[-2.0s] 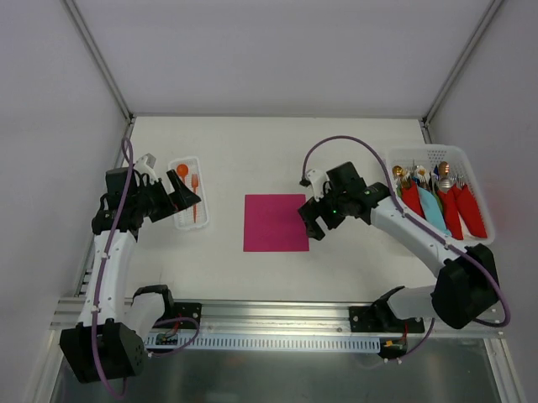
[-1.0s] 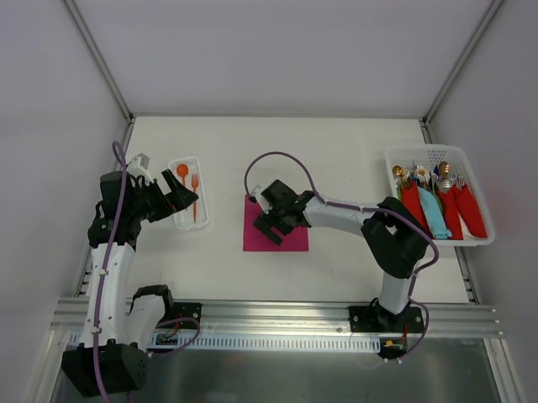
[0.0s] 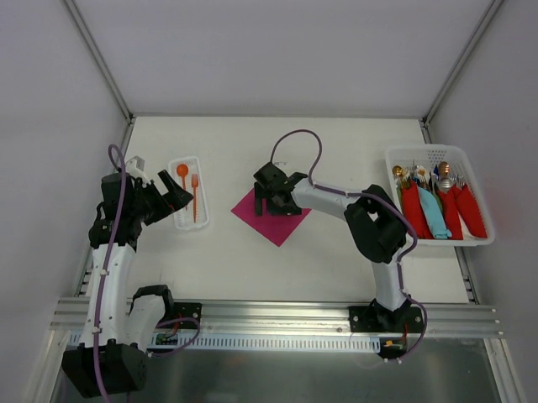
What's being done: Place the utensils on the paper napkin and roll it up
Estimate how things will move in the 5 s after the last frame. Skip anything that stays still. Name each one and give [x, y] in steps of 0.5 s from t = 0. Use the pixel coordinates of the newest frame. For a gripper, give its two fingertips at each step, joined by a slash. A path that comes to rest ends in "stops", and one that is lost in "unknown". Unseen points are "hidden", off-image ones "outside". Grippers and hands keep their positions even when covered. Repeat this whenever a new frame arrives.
orange plastic fork: [195, 198] [195, 198] [195, 198] [195, 198] [194, 197] [192, 195] [233, 172] [274, 194] [277, 197] stops
robot's left gripper: [168, 207]/[191, 195] [168, 193]/[183, 185] [185, 183]/[188, 181] [190, 192]/[196, 191] [193, 193]/[198, 192] [192, 188]/[193, 187] [233, 160]/[234, 160] [274, 187]/[276, 187] [277, 193]/[278, 192] stops
robot's right gripper: [262, 214]/[288, 213] [256, 200]/[283, 198] [295, 207]/[319, 198] [318, 206]/[342, 200] [320, 207]/[344, 202] [321, 207]/[344, 203] [333, 203]/[357, 202] stops

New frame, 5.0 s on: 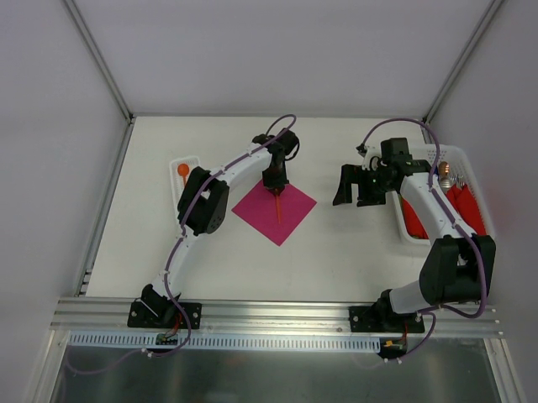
orange plastic spoon: [185, 186] [185, 186] [185, 186] [185, 186] [185, 186] [185, 186] [186, 186] [187, 185] [203, 173] [259, 202] [270, 201]
robot's left gripper: [277, 195]/[278, 195] [277, 192]/[279, 192] [274, 193]/[281, 193] [263, 173]/[275, 171] [170, 184]/[180, 180] [181, 189]/[189, 187] [185, 185]/[191, 184] [187, 184]/[189, 183] [199, 169]/[200, 169] [261, 199]/[262, 199] [271, 197]/[272, 197]

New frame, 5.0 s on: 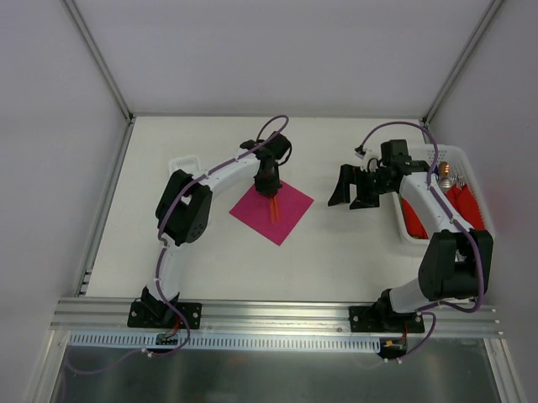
pink paper napkin: [272, 208] [272, 208] [272, 208] [272, 207] [272, 207] [272, 207] [272, 207] [272, 207] [272, 207] [272, 210] [272, 223]
orange plastic fork: [275, 197] [275, 197] [274, 196] [276, 196] [276, 196] [276, 196] [276, 196] [276, 196] [276, 196] [276, 199] [276, 211]
robot's left gripper: [271, 197]/[272, 197] [269, 196]/[270, 196] [269, 195]/[270, 195] [268, 195]/[273, 194] [261, 178]/[274, 178] [239, 186]/[253, 185] [236, 184]/[251, 181] [233, 183]/[247, 179] [231, 185]/[245, 181] stops
robot's right gripper: [329, 204]/[350, 207] [329, 205]/[349, 208] [329, 205]/[349, 208] [329, 205]/[349, 209] [327, 205]/[345, 208] [296, 238]/[302, 229] [279, 246]/[280, 233] [275, 249]/[274, 236] [272, 245]/[272, 239] [272, 247]/[272, 247] [271, 259]/[271, 257]

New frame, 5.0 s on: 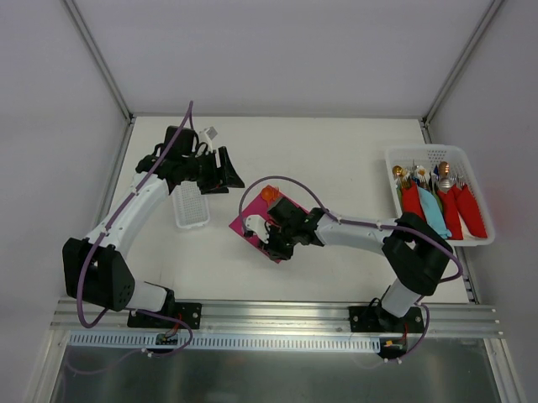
robot's left gripper: [229, 189]/[244, 184] [229, 190]/[244, 185] [229, 190]/[244, 185] [229, 190]/[244, 185] [228, 191]/[243, 186] [227, 191]/[242, 186] [224, 216]/[239, 210] [227, 224]/[240, 216] [229, 228]/[237, 222] [240, 233]/[244, 230] [250, 231]/[252, 230]
robot's right gripper: [271, 259]/[271, 257] [275, 267]/[275, 252] [281, 278]/[275, 251] [278, 270]/[275, 258] [275, 265]/[274, 263] [277, 265]/[277, 265] [272, 253]/[272, 253] [271, 240]/[271, 240] [271, 228]/[271, 228] [271, 217]/[271, 217] [270, 217]/[270, 217]

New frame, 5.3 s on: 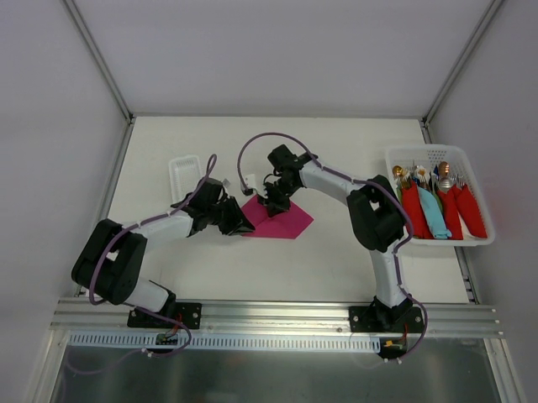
robot's right gripper: [270, 216]/[270, 216] [270, 216]/[270, 216] [269, 214]/[269, 214] [267, 211]/[267, 207] [285, 214]/[285, 213] [278, 220]/[279, 221] [276, 223]/[278, 224] [278, 224]/[280, 225] [281, 226]/[282, 227] [286, 227]/[287, 228] [300, 227]/[301, 228]

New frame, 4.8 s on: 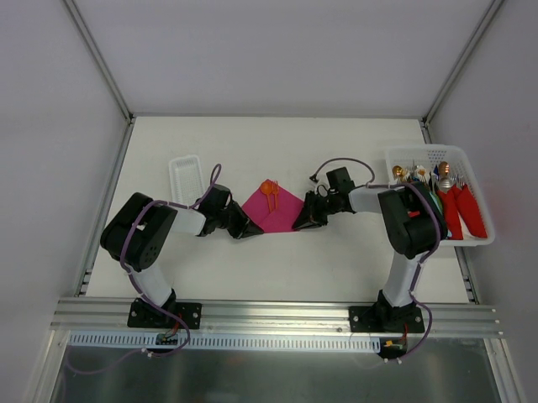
robot's left gripper: [261, 232]/[261, 231] [261, 232]/[261, 231] [260, 232]/[261, 231] [258, 231]/[259, 231] [268, 225]/[268, 225] [266, 231]/[266, 230] [256, 231]/[256, 231] [249, 230]/[249, 229] [261, 218]/[262, 217] [261, 231]/[261, 231] [262, 231]/[263, 230]

